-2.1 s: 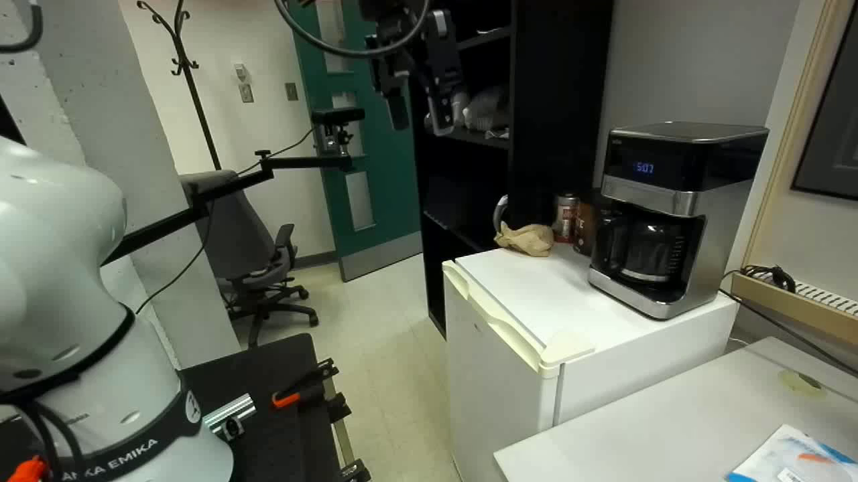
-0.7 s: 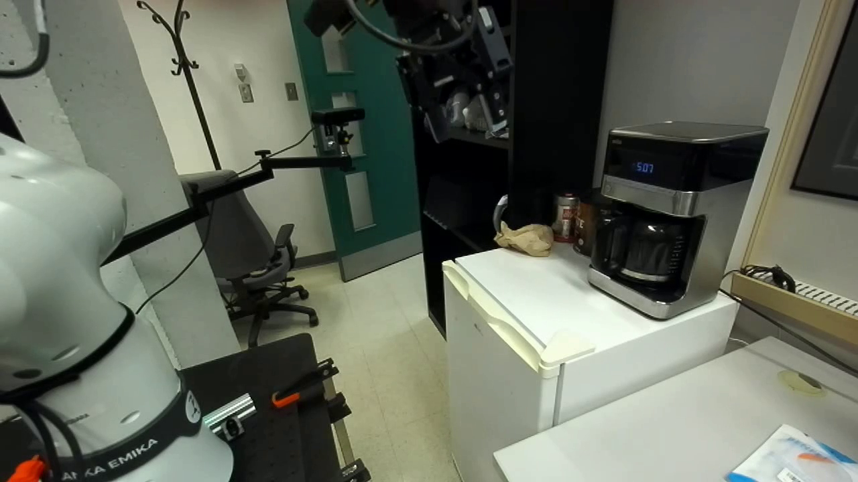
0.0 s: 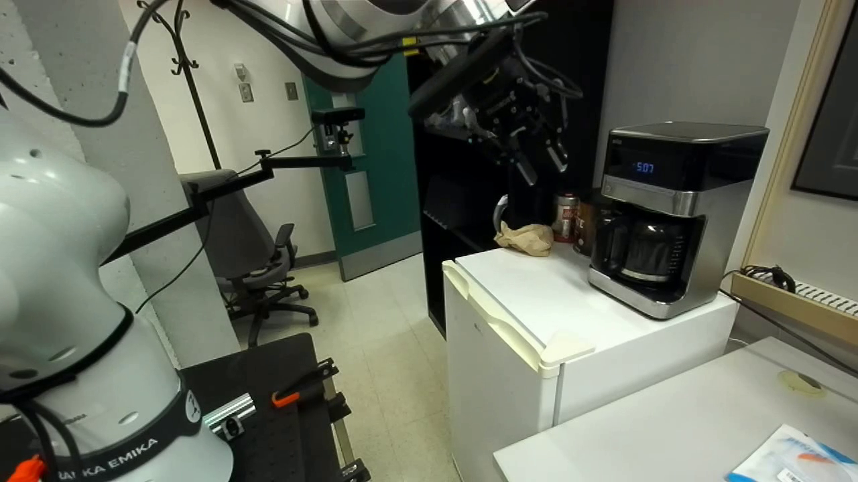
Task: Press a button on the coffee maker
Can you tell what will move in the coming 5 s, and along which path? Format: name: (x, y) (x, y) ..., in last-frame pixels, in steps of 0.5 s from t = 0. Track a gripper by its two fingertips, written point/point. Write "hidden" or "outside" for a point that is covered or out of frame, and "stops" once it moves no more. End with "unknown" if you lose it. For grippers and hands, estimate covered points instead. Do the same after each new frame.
gripper: (566, 167)/(537, 180) (585, 164)/(584, 164) (605, 158)/(604, 159) (603, 181)/(602, 182) (601, 192)/(600, 192) (604, 192)/(603, 192) stops

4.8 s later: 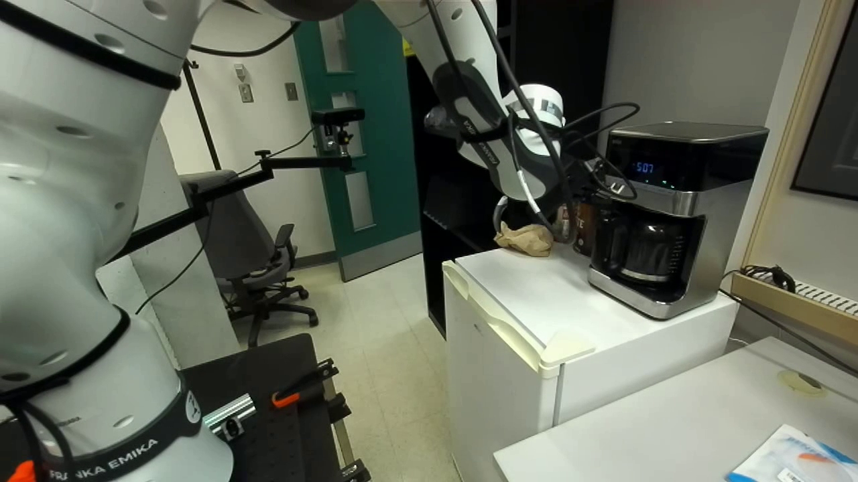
gripper: (609, 193)/(609, 193) (609, 193)/(609, 194) (616, 189)/(615, 189) (636, 179)/(636, 180) (657, 181)/(656, 182) (665, 183)/(664, 184) (664, 188)/(663, 188) stops

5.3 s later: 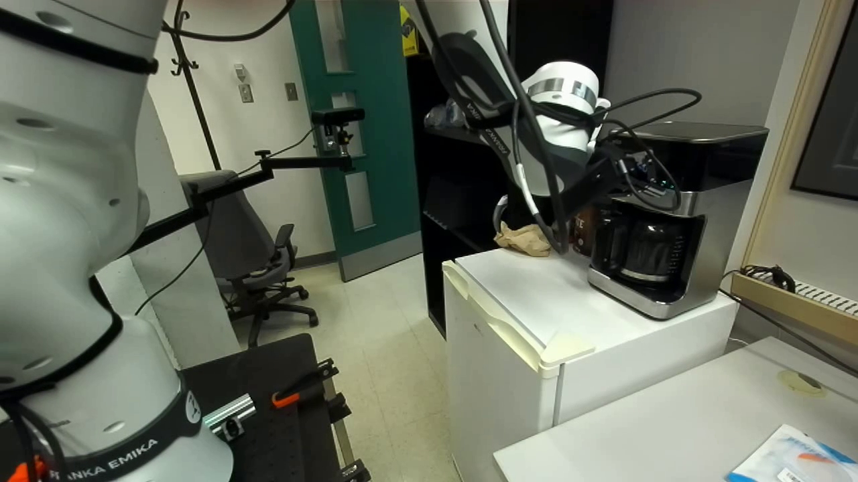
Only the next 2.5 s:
gripper: (663, 191)/(662, 191) (666, 191)/(665, 191) (666, 191)/(665, 191) (662, 192)/(661, 192) (659, 197)/(658, 198) (632, 218)/(631, 219)

